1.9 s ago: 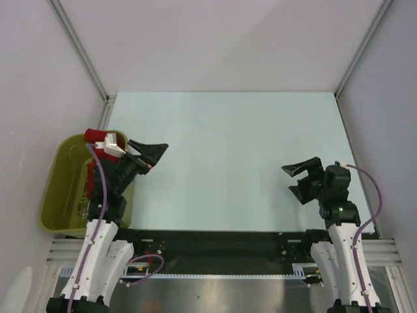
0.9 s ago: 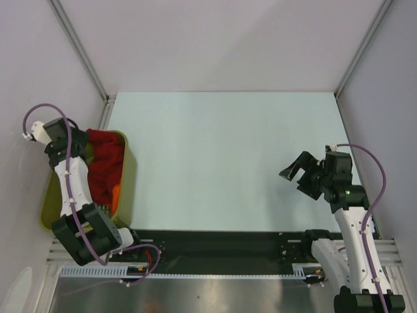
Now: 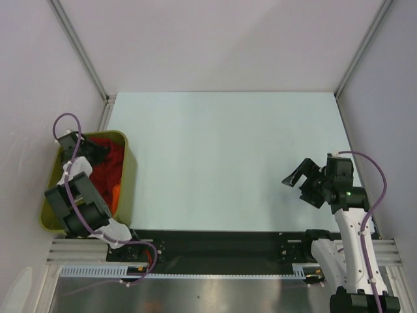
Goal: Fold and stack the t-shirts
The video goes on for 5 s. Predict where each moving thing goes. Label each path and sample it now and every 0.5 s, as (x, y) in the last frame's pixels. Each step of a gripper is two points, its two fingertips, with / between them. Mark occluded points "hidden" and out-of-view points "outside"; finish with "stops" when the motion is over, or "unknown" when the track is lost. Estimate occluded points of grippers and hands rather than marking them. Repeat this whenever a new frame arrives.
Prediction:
red t-shirt: (105, 168) (98, 155) (138, 155) (178, 189) (186, 210) (186, 210) (188, 207) (204, 173) (230, 191) (243, 178) (249, 171)
robot's left gripper: (108, 151)/(108, 151) (89, 119)/(89, 119) (57, 31)/(57, 31) (157, 172)/(162, 157) (154, 196)/(167, 185) (156, 203)/(171, 193) (163, 192)/(163, 192) (136, 159)/(136, 159) (159, 153)/(159, 153) (166, 150)/(182, 144) (175, 180)/(184, 176)
robot's right gripper: (284, 181)/(300, 196) (275, 185)/(293, 195) (271, 188)/(289, 197) (269, 191)/(286, 199) (225, 208)/(243, 208) (218, 201)/(228, 203) (228, 196)/(228, 196) (273, 167)/(273, 167) (294, 156)/(294, 156) (281, 136)/(288, 140) (275, 188)/(283, 192)

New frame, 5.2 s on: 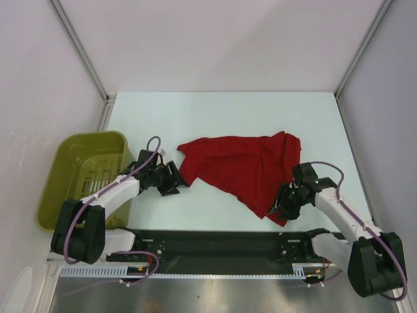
red t-shirt: (250, 171) (250, 171) (249, 170) (242, 172) (242, 172) (242, 172) (243, 172) (244, 171) (246, 170) (245, 171) (236, 167)
robot's left gripper: (179, 191)/(188, 186) (189, 182)/(191, 180) (181, 159)/(181, 159) (192, 197)/(205, 196) (176, 206)/(181, 202) (180, 207)/(185, 204) (182, 203)/(182, 203) (180, 185)/(180, 185) (171, 169)/(171, 169) (148, 158)/(148, 158) (147, 147)/(147, 147)
robot's right gripper: (269, 213)/(277, 217) (269, 209)/(277, 215) (270, 209)/(278, 215) (270, 208)/(278, 213) (270, 207)/(279, 213) (273, 208)/(282, 214) (281, 209)/(290, 216) (282, 218)/(287, 222) (277, 222)/(282, 226) (285, 213)/(285, 213) (288, 175)/(288, 175)

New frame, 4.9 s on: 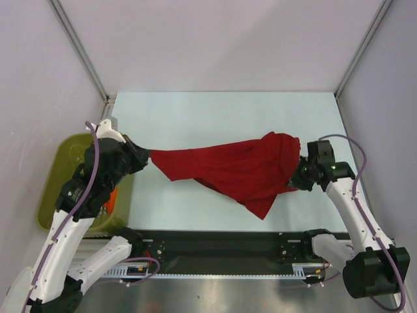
red t-shirt: (239, 168) (216, 163) (199, 148) (221, 189) (238, 185) (241, 179) (234, 149) (224, 87) (197, 98) (210, 148) (237, 156)
robot's left gripper: (148, 150)/(148, 150) (147, 96)/(147, 96) (73, 102)/(73, 102) (77, 65)/(77, 65) (197, 97)/(197, 97) (198, 91)/(198, 91) (188, 65)/(188, 65) outside (18, 14)/(18, 14) (137, 7)/(137, 7) (186, 76)/(186, 76)
robot's right gripper: (288, 184)/(288, 184) (309, 94)/(309, 94) (344, 96)/(344, 96) (338, 85)/(338, 85) (302, 115)/(302, 115) (303, 116)/(303, 116) (299, 100)/(299, 100) (331, 43)/(331, 43) (359, 53)/(359, 53) (331, 69)/(331, 69) (302, 105)/(302, 105)

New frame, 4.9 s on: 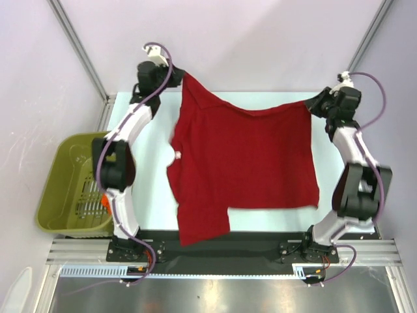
robot's left gripper: (184, 71)/(184, 71) (188, 77)/(188, 77) (184, 83)/(184, 83) (180, 95)/(180, 95) (174, 110)/(174, 110) (175, 122)/(175, 122) (176, 129)/(176, 129) (177, 129)/(177, 129) (177, 129)/(177, 129) (180, 118)/(180, 118) (181, 111)/(181, 111)
robot's right gripper: (306, 102)/(306, 102) (297, 105)/(297, 105) (299, 103)/(299, 103) (304, 112)/(304, 112) (303, 116)/(303, 116) (304, 121)/(304, 121) (304, 124)/(304, 124) (305, 132)/(305, 132) (305, 134)/(307, 136) (241, 109)/(244, 112) (204, 132)/(206, 134)

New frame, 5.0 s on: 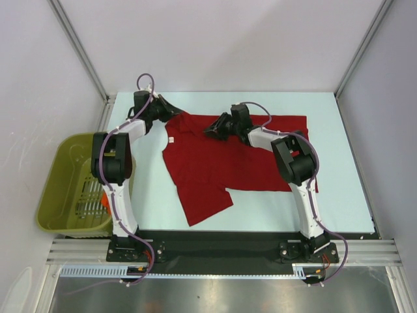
robot's left gripper: (181, 111)/(181, 111) (181, 112)/(181, 112) (181, 112)/(181, 112) (181, 112)/(181, 112) (181, 114)/(181, 114) (181, 129)/(181, 129) (180, 145)/(180, 145) (182, 153)/(182, 153) (172, 153)/(179, 147) (167, 116)/(179, 111) (169, 121)/(180, 117)
robot's right gripper: (204, 132)/(206, 134) (204, 133)/(206, 136) (202, 140)/(205, 143) (202, 138)/(204, 141) (204, 138)/(204, 138) (209, 147)/(209, 147) (215, 153)/(215, 153) (218, 154)/(218, 154) (224, 152)/(226, 154) (278, 133)/(282, 136) (297, 132)/(301, 138)

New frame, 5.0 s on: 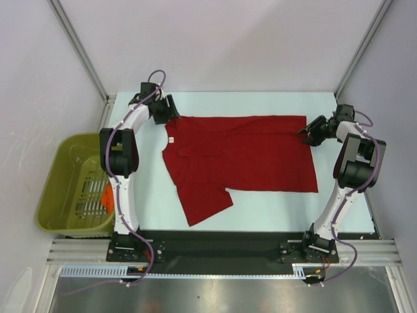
robot's left gripper: (169, 122)/(180, 118) (169, 125)/(180, 121) (177, 123)/(177, 123) (175, 120)/(175, 120) (165, 123)/(176, 117) (171, 142)/(181, 138) (176, 153)/(183, 150) (178, 156)/(185, 152) (180, 155)/(185, 152) (181, 154)/(184, 152) (183, 153)/(183, 153)
robot's right gripper: (297, 133)/(301, 140) (301, 130)/(305, 136) (302, 128)/(307, 133) (306, 133)/(307, 134) (305, 131)/(311, 134) (277, 119)/(285, 123) (216, 145)/(218, 148) (219, 150)/(223, 153) (219, 154)/(222, 156) (217, 153)/(219, 154) (218, 153)/(219, 153)

